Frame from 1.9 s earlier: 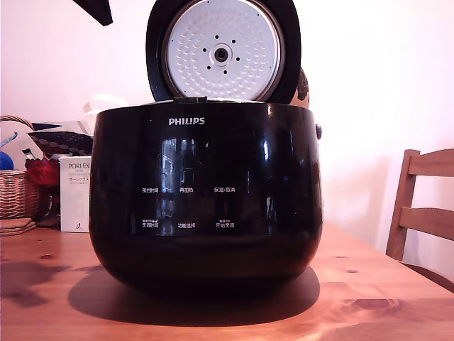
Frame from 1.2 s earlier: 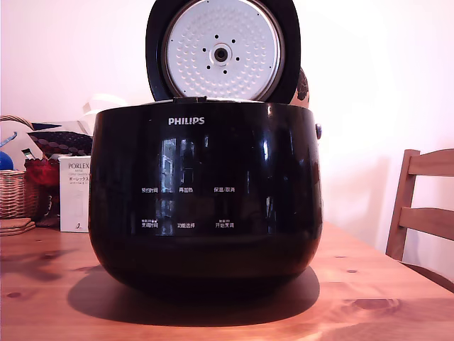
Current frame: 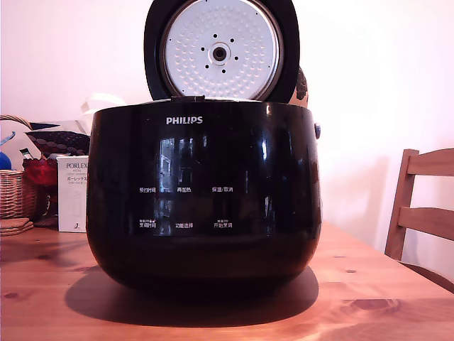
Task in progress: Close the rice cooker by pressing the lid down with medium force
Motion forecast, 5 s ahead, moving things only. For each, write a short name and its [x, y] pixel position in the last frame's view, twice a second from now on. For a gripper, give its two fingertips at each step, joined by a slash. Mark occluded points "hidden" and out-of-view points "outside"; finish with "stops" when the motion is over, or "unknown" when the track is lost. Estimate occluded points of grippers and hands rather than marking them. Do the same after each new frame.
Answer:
black rice cooker lid: [222, 48] [222, 48] [221, 46] [219, 46] [216, 48] [215, 51] [214, 51] [214, 51] [212, 55] [210, 60] [209, 67]

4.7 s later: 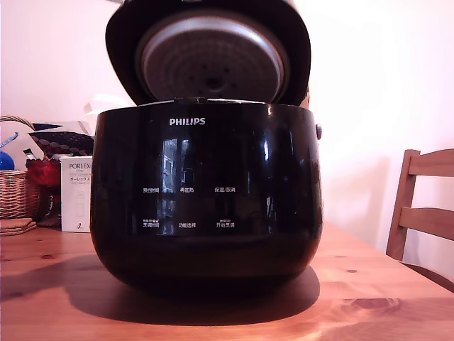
black rice cooker lid: [209, 63] [209, 69] [208, 76] [208, 79] [208, 80] stops
black robot gripper: outside outside [199, 65]/[209, 63] [188, 67]/[198, 64] [174, 67]/[184, 64] [160, 65]/[170, 62] [160, 67]/[170, 64] [166, 68]/[176, 66] [165, 68]/[175, 65] [161, 55]/[169, 52] [151, 27]/[156, 24]

